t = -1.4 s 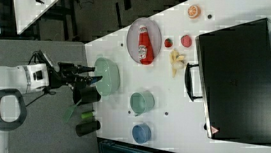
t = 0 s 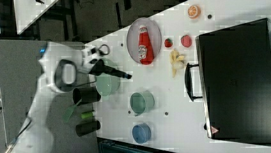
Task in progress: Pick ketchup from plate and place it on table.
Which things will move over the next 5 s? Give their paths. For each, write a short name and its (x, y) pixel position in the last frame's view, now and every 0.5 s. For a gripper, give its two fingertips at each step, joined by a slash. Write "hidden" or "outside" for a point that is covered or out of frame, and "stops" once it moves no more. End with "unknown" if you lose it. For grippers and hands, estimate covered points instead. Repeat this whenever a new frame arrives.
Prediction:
red ketchup bottle: (145, 46) (145, 46) (145, 46) (144, 44) (138, 44) (130, 45) (107, 55) (139, 77) (151, 80) (162, 83) (165, 83)
black two-finger gripper: (131, 77)/(127, 76) (141, 63)/(136, 62) (147, 55)/(142, 54) (149, 51)/(144, 51) (143, 52)/(139, 52) (136, 54)/(131, 53) (115, 67)/(109, 67) (142, 89)/(136, 87) (151, 91)/(145, 89) (160, 91)/(152, 90) (149, 93)/(139, 87)

